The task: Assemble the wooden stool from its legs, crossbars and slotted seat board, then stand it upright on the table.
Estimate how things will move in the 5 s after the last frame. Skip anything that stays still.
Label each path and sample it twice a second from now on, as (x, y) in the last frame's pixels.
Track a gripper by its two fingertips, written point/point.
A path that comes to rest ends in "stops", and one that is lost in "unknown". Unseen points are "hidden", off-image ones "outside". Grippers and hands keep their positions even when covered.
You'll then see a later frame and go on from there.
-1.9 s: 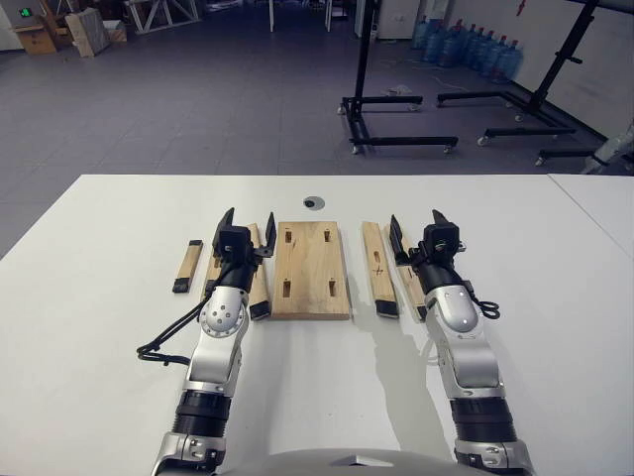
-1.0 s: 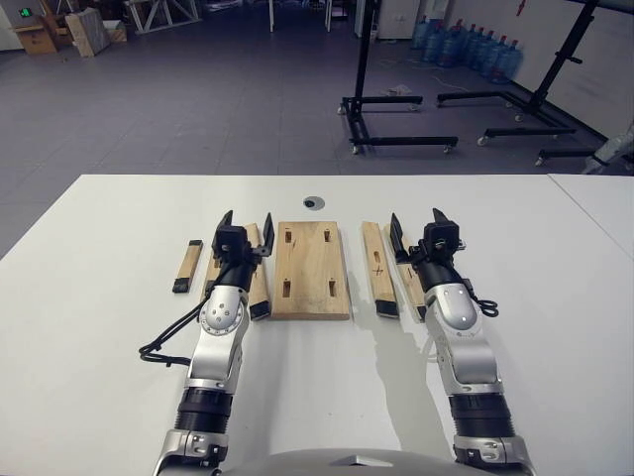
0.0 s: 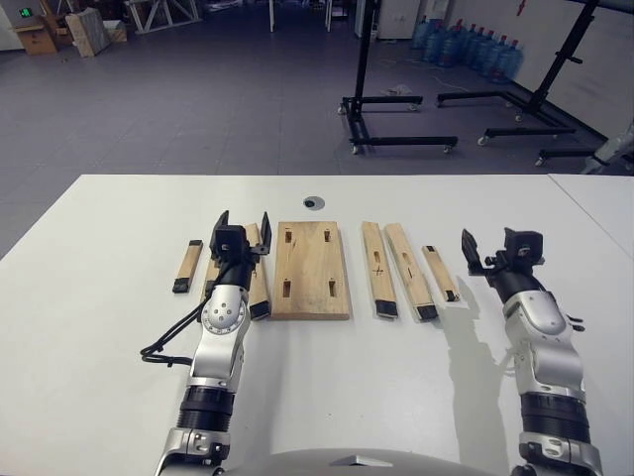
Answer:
short wooden crossbar: (440, 274) (440, 274) (438, 274) (394, 211) (338, 188) (293, 219) (270, 212) (247, 206) (220, 205) (193, 227) (205, 237)
left gripper: (228, 210)/(266, 211) (228, 215)/(266, 215) (227, 215)/(265, 215) (241, 197)/(271, 195) (261, 191)/(282, 186) (280, 199)/(294, 193) (259, 194)/(271, 189) (237, 188)/(248, 184) (213, 188)/(222, 186) (187, 211)/(196, 209) (200, 221)/(209, 220)
right gripper: (464, 229)/(505, 228) (430, 283)/(465, 282) (433, 284)/(456, 282) (395, 229)/(412, 222) (345, 209)/(359, 197) (306, 238)/(316, 223) (331, 226)/(346, 212) (356, 215)/(376, 200) (374, 207)/(399, 194) (367, 214)/(394, 207) (361, 218)/(388, 212)

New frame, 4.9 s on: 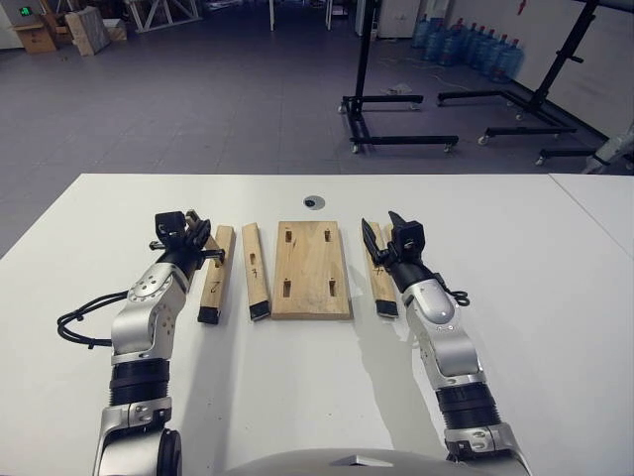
left gripper: (200, 221)/(209, 220) (199, 220)/(207, 218) (204, 224)/(212, 223) (206, 227)/(215, 226) (196, 222)/(210, 221) (185, 209)/(206, 207) (191, 196)/(210, 194) (196, 182)/(215, 181) (196, 215)/(220, 214) (195, 259)/(226, 259) (194, 302)/(232, 303)
right gripper: (362, 218)/(388, 211) (359, 219)/(384, 213) (359, 218)/(384, 211) (358, 216)/(384, 209) (357, 214)/(383, 206) (355, 212)/(381, 203) (353, 211)/(379, 203) (352, 210)/(378, 202) (355, 216)/(381, 208) (358, 224)/(384, 215) (362, 231)/(388, 222)

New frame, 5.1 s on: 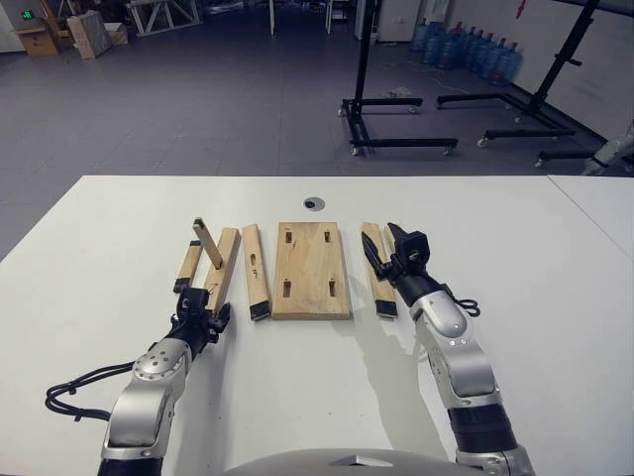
short wooden crossbar: (208, 243) (212, 235) (205, 180) (262, 174) (286, 180) (294, 187) (317, 174) (341, 145) (356, 126) (357, 123) (353, 134)
wooden leg marked 2: (218, 277) (217, 270) (230, 210) (312, 201) (337, 210) (349, 218) (378, 203) (394, 168) (405, 145) (408, 144) (404, 151)
slotted wooden seat board: (310, 271) (310, 271) (310, 271) (310, 271) (310, 271) (310, 271) (310, 271) (311, 271) (310, 273) (309, 283) (312, 304)
left gripper: (196, 302)/(229, 303) (201, 294)/(219, 293) (216, 244)/(238, 240) (271, 252)/(289, 258) (290, 257)/(304, 266) (300, 260)/(306, 269) (299, 259)/(302, 267) (303, 261)/(316, 279) (303, 269)/(322, 294) (302, 286)/(319, 313) (306, 309)/(321, 339)
right gripper: (362, 231)/(388, 222) (362, 232)/(387, 224) (369, 222)/(394, 215) (373, 176)/(383, 169) (360, 181)/(365, 173) (359, 194)/(356, 187) (377, 187)/(371, 179) (384, 157)/(379, 153) (391, 137)/(391, 136) (394, 135)/(400, 135) (388, 146)/(400, 141)

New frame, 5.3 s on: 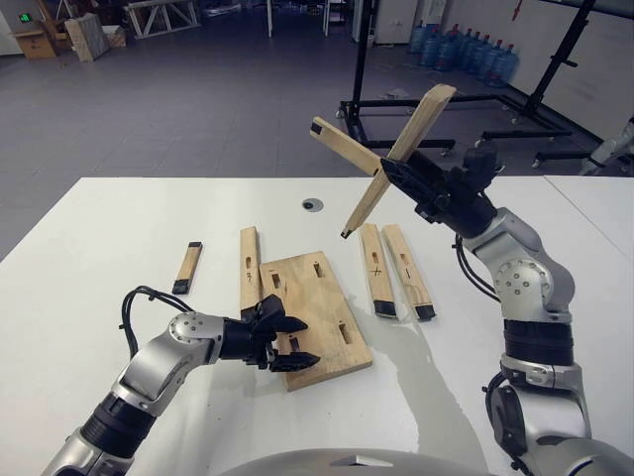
short wooden crossbar: (347, 147) (325, 180) (303, 213) (297, 226) (295, 234) (299, 237) (303, 238) (308, 236) stops
wooden leg marked 2: (398, 161) (373, 190) (348, 220) (343, 230) (344, 236) (347, 238) (349, 240) (353, 239) stops
slotted wooden seat board: (313, 319) (313, 319) (313, 319) (312, 322) (310, 326) (302, 331) (294, 334) (298, 329) stops
left gripper: (308, 326)/(320, 359) (303, 302)/(317, 330) (297, 278)/(315, 301) (293, 281)/(311, 303) (289, 291)/(307, 312) (286, 288)/(304, 311) (283, 281)/(302, 305) (290, 276)/(311, 298) (297, 279)/(320, 298) (299, 281)/(324, 299) (301, 283)/(327, 300)
right gripper: (380, 159)/(400, 148) (357, 194)/(370, 178) (334, 229)/(340, 207) (330, 242)/(333, 218) (332, 249)/(333, 224) (336, 248)/(337, 226) (339, 246)/(339, 228) (334, 272)/(334, 248) (372, 269)/(376, 235) (368, 224)/(379, 180) (351, 170)/(371, 117)

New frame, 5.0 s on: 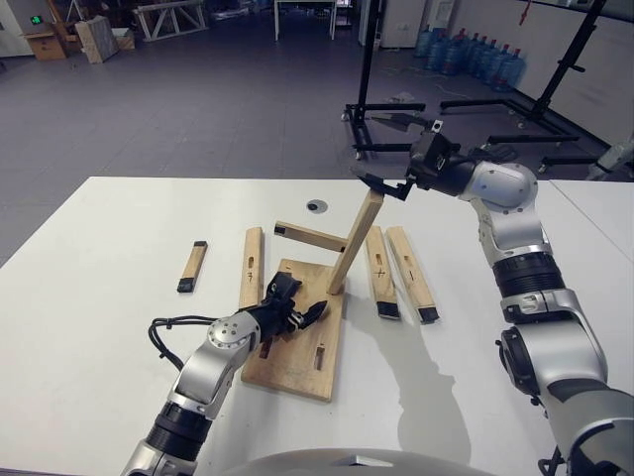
wooden leg marked 1: (410, 272) (410, 272) (410, 272) (410, 272) (411, 271) (411, 271) (405, 193) (305, 190) (292, 227) (281, 233) (264, 225)
left gripper: (301, 283)/(327, 300) (302, 282)/(328, 299) (303, 281)/(328, 299) (301, 279)/(326, 296) (296, 275)/(322, 290) (290, 271)/(317, 285) (292, 239)/(314, 256) (304, 220)/(317, 242) (289, 199)/(285, 219) (281, 201)/(280, 210) (262, 195)/(265, 202)
right gripper: (351, 170)/(371, 117) (353, 172)/(376, 118) (373, 159)/(403, 106) (402, 156)/(440, 115) (406, 225)/(437, 203) (410, 294)/(433, 291) (410, 239)/(433, 233) (346, 268)/(359, 244) (337, 296)/(346, 271) (328, 306)/(337, 277) (324, 325)/(330, 292)

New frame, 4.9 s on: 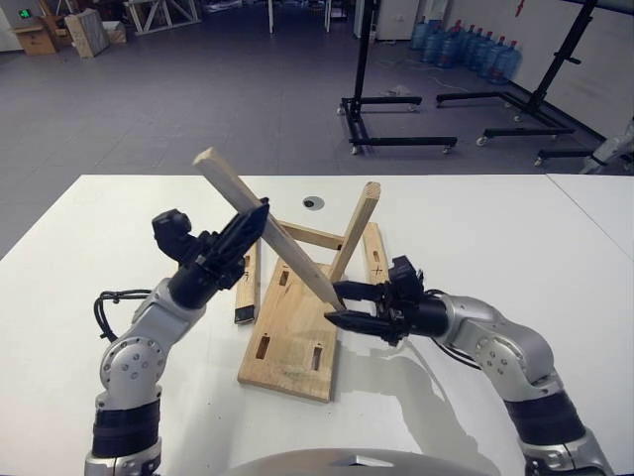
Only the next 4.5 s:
short wooden crossbar: (306, 235) (306, 235) (306, 235) (305, 235) (318, 229) (333, 231) (349, 232) stops
wooden leg marked 2: (352, 238) (352, 238) (352, 238) (350, 239) (363, 228) (378, 228) (394, 227) stops
slotted wooden seat board: (295, 329) (295, 329) (295, 329) (291, 328) (317, 320) (336, 323) (355, 326) stops
wooden leg marked 1: (269, 230) (242, 205) (249, 205) (251, 201) (247, 199) (259, 213) (270, 226) (285, 226) (294, 227) (299, 225)
left gripper: (266, 198)/(268, 205) (244, 179)/(252, 187) (250, 183)/(266, 193) (251, 179)/(266, 187) (248, 178)/(263, 185) (259, 191)/(273, 199) (269, 204)/(282, 213) (287, 203)/(295, 212) (297, 202)/(303, 211) (302, 201)/(309, 207)
right gripper: (324, 315)/(331, 285) (323, 362)/(328, 323) (335, 330)/(336, 291) (306, 355)/(303, 316) (341, 346)/(323, 310) (350, 342)/(334, 306) (359, 338)/(346, 301) (354, 338)/(341, 302) (351, 338)/(338, 302) (349, 337)/(336, 302)

